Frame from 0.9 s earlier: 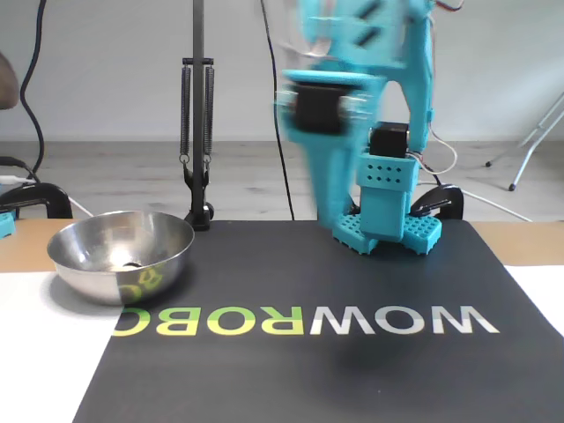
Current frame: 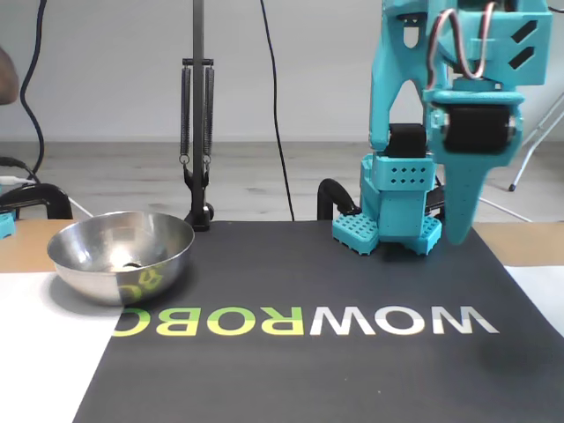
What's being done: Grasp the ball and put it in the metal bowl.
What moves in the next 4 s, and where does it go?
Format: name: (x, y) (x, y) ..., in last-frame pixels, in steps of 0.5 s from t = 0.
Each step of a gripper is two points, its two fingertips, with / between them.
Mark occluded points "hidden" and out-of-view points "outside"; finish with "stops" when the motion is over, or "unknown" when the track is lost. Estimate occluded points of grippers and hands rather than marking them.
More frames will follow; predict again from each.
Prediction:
gripper: (455, 244)/(455, 244) (484, 250)/(484, 250) (483, 227)/(483, 227) (459, 211)/(459, 211) (456, 239)/(456, 239) (440, 275)/(440, 275) stops

